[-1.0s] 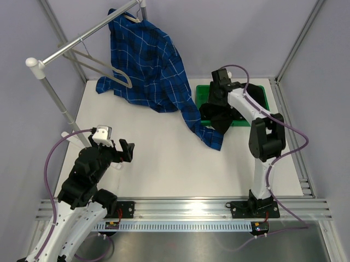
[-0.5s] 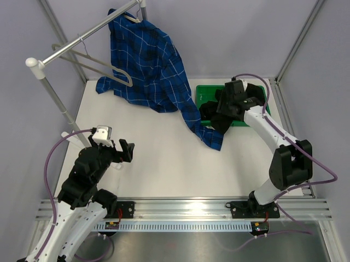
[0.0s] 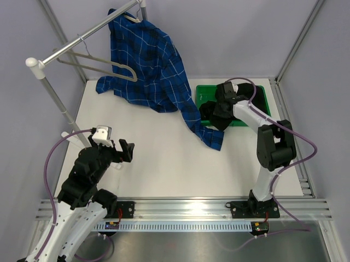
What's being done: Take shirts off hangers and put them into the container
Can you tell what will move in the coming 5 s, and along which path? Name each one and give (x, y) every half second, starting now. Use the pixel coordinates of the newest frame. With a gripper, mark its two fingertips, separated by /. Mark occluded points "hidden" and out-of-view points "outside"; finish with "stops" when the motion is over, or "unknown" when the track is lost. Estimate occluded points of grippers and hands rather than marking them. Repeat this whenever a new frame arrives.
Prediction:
robot's right gripper: (217, 114)/(220, 115) (218, 102)/(218, 102) (215, 108)/(218, 110) (212, 86)/(217, 87) (196, 99)/(200, 101) (213, 107)/(217, 109) (214, 101)/(219, 103) (252, 71)/(259, 75) (251, 84)/(257, 88) (242, 101)/(248, 104) (240, 103)/(247, 107)

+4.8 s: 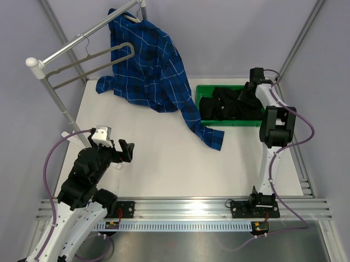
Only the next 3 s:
robot's left gripper: (114, 141)/(133, 143) (113, 141)/(133, 143) (111, 141)/(131, 143) (106, 142)/(126, 142) stops
robot's right gripper: (240, 103)/(247, 107) (244, 93)/(255, 98) (263, 81)/(283, 90) (279, 112)/(301, 121) (270, 130)/(292, 136) (265, 135)/(287, 140) (265, 136)/(287, 140)

